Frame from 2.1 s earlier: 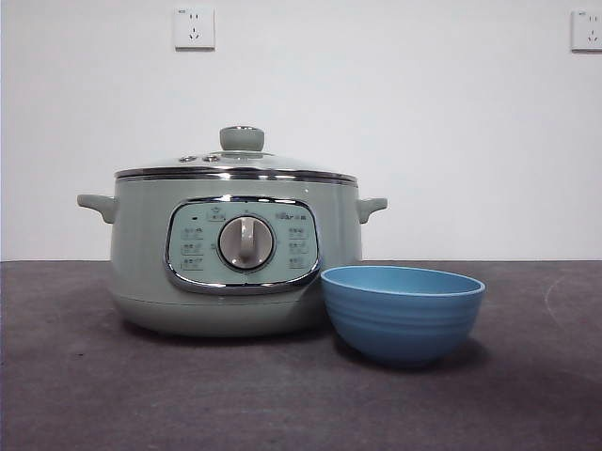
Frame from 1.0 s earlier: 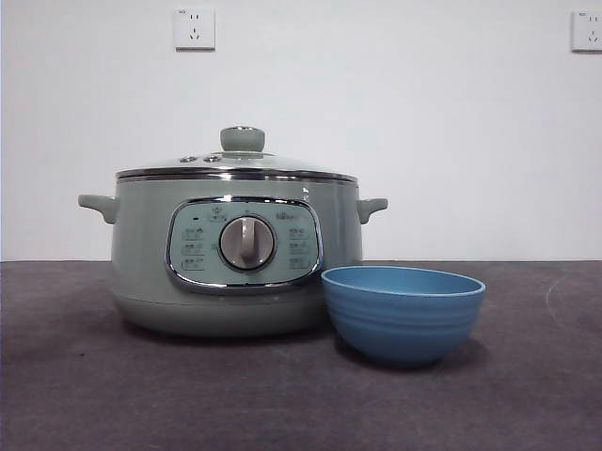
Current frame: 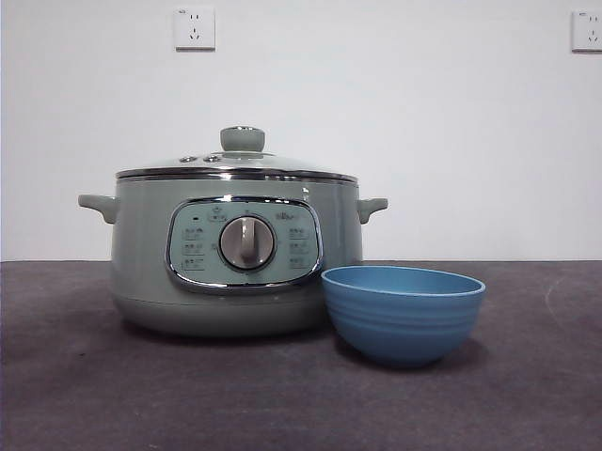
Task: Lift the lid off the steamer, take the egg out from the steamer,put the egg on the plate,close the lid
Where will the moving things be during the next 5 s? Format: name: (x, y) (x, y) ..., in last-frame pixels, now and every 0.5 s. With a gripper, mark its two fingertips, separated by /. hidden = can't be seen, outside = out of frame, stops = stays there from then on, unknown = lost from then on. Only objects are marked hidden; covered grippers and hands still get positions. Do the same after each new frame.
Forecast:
glass steamer lid with green knob: (237, 163) (237, 163) (237, 163) (237, 163) (237, 163) (237, 163) (236, 158) (211, 53) hidden hidden hidden
left gripper: outside outside (164, 12)/(209, 0) (210, 87)/(262, 80) (229, 146)/(279, 143) (235, 149)/(263, 148) (235, 149)/(264, 148) outside outside outside outside
right gripper: outside outside outside outside outside outside outside outside (293, 48)/(367, 102) (216, 154)/(288, 179) (200, 240)/(262, 250)

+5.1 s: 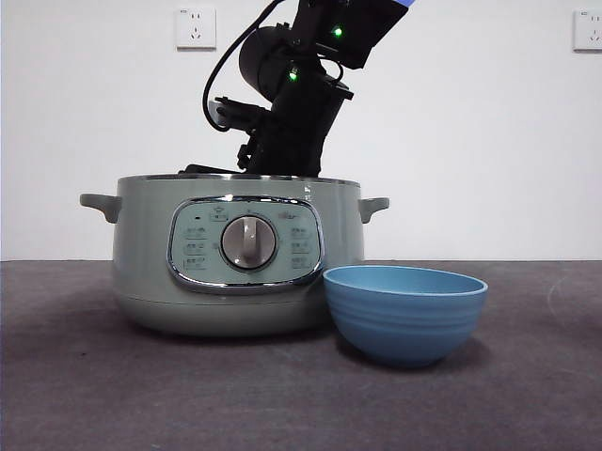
glass steamer lid with green knob: hidden hidden hidden hidden hidden hidden hidden (202, 75) (234, 132) (236, 154) (238, 160)
brown egg: hidden hidden hidden (399, 184) (394, 285) hidden hidden hidden (396, 314) hidden hidden
left gripper: outside outside outside outside outside outside outside (203, 53)/(237, 48) (230, 108)/(262, 105) (231, 136)/(265, 134) (231, 148)/(267, 146)
right gripper: (201, 256)/(262, 263) (224, 228)/(260, 236) outside (364, 195)/(415, 195) (358, 311)/(408, 309) (353, 278)/(408, 281) (346, 224)/(409, 229) outside outside outside outside

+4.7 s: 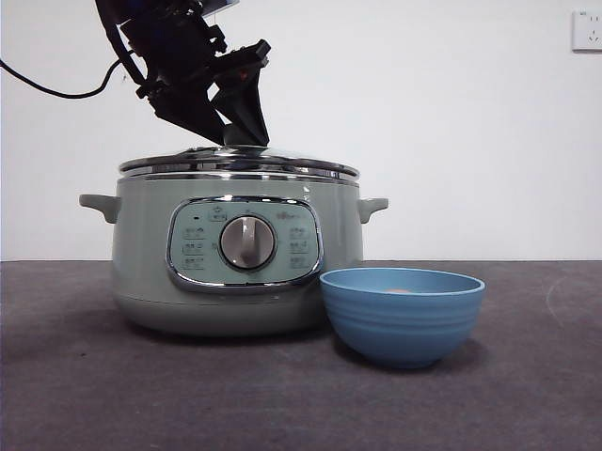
left gripper: (231, 147)/(267, 145) (231, 149)/(266, 148) (231, 151)/(267, 148) (212, 130)/(264, 121) (187, 69)/(246, 52) outside outside outside outside outside outside

